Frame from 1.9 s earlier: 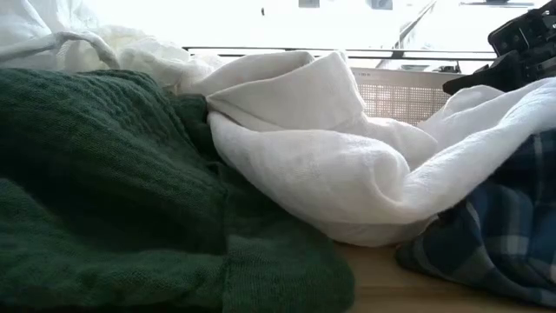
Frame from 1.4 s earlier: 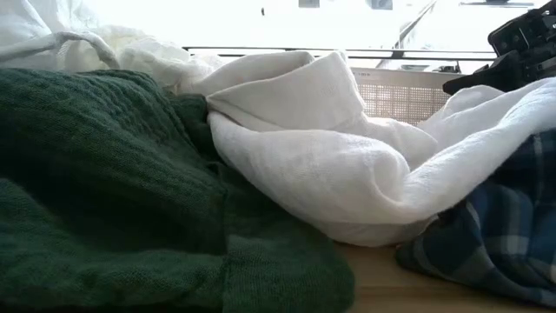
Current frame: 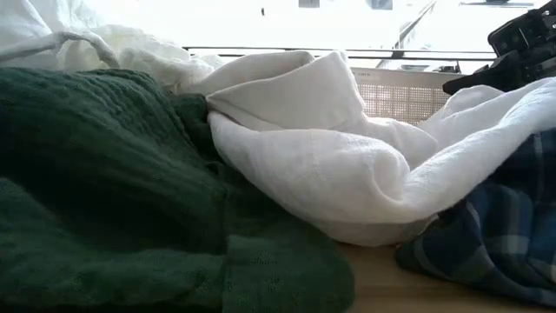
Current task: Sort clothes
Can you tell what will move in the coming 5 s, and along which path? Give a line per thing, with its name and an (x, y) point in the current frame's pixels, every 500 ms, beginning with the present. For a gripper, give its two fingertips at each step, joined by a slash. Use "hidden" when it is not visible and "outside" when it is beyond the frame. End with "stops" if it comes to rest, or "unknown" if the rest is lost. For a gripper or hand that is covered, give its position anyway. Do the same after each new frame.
blue plaid garment: (495, 217) (495, 217) (495, 222) (495, 227) (488, 194) (480, 152) (470, 128) (432, 117) (382, 109) stops
white linen garment: (356, 148) (356, 148) (353, 149) (348, 150) (336, 134) (323, 113) (317, 104) (328, 110) (343, 117) stops
left gripper: outside outside outside (443, 148)/(521, 174) outside outside outside outside (190, 37)/(217, 35) (178, 27)/(214, 29) outside

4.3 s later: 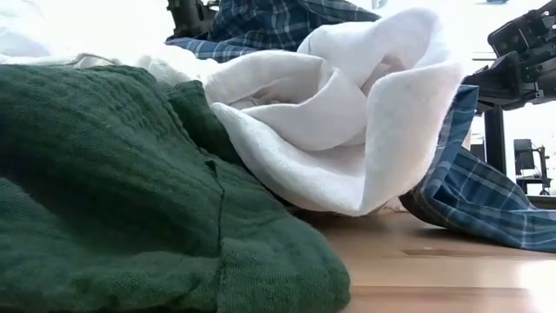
blue plaid garment: (382, 109) (382, 109) (382, 109) (374, 107) (333, 89) (246, 55) (152, 19) hidden hidden hidden hidden
white linen garment: (343, 117) (343, 117) (343, 117) (343, 118) (345, 119) (347, 130) (349, 145) stops
left gripper: (182, 48)/(217, 42) (174, 7)/(211, 16) outside (239, 13)/(269, 17) outside outside outside (178, 83)/(206, 82) (185, 68)/(216, 66) (171, 9)/(202, 15) (156, 33)/(202, 42)

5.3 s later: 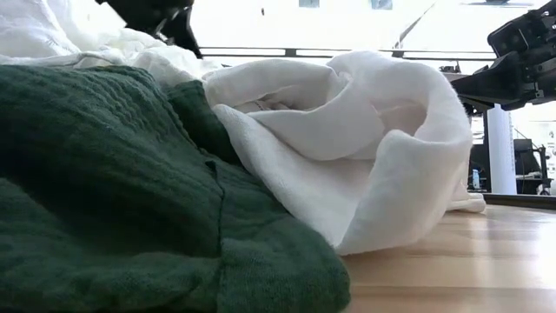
dark green garment: (139, 196) (139, 196) (139, 196) (139, 196) (139, 196) (139, 196) (139, 196) (139, 196) (122, 122) (100, 30) (135, 48)
white linen garment: (351, 147) (351, 147) (351, 147) (352, 148) (352, 148) (352, 148) (352, 148) (352, 148) (354, 155) (356, 163) (358, 165)
cream patterned garment: (97, 68) (97, 68) (97, 68) (97, 68) (97, 68) (97, 68) (97, 68) (97, 68) (118, 78) (143, 91) (170, 98)
left gripper: (148, 48)/(202, 58) (174, 70)/(239, 67) (169, 71)/(217, 69) (164, 73)/(195, 72) (161, 74)/(178, 74) outside outside outside outside outside outside

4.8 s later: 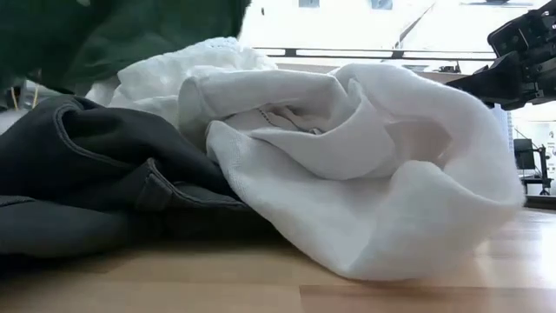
dark green garment: (113, 39) (169, 62) (198, 70) (189, 71) (187, 71) (207, 60) (231, 47) (256, 33) (313, 35) (267, 37) (222, 42)
cream patterned garment: (169, 97) (171, 99) (172, 99) (172, 99) (172, 99) (168, 92) (162, 83) (156, 74) (200, 70) (183, 73) (169, 80)
left gripper: outside (369, 65)/(378, 63) (354, 45)/(371, 22) (298, 40)/(328, 32) outside outside outside outside outside outside outside

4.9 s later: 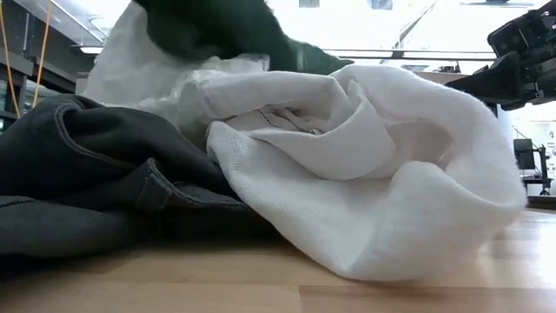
dark green garment: (230, 39) (187, 52) (187, 52) (269, 40) (327, 34) (347, 57) hidden hidden hidden hidden hidden
cream patterned garment: (169, 76) (165, 96) (165, 96) (165, 75) (174, 73) (178, 74) (179, 75) (182, 83) (185, 86) (188, 84) (191, 83)
left gripper: outside outside (252, 22)/(270, 8) outside outside (334, 28)/(343, 15) (313, 9)/(324, 7) (225, 39)/(249, 39) (184, 51)/(207, 53) (202, 43)/(211, 43) outside

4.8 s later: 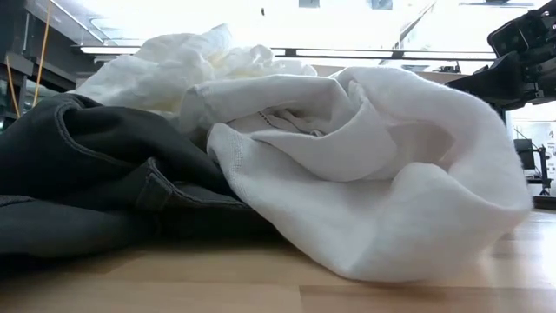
dark green garment: hidden hidden hidden (328, 59) (279, 31) (186, 32) (204, 52) hidden hidden hidden hidden
white linen garment: (361, 169) (361, 169) (361, 169) (361, 169) (361, 169) (361, 169) (361, 169) (361, 169) (361, 169) (361, 169) (378, 170)
left gripper: outside outside outside (326, 52)/(332, 48) outside outside (168, 30)/(197, 32) (144, 77)/(165, 75) (169, 58)/(183, 45) (202, 35)/(211, 17) (210, 45)/(219, 44)

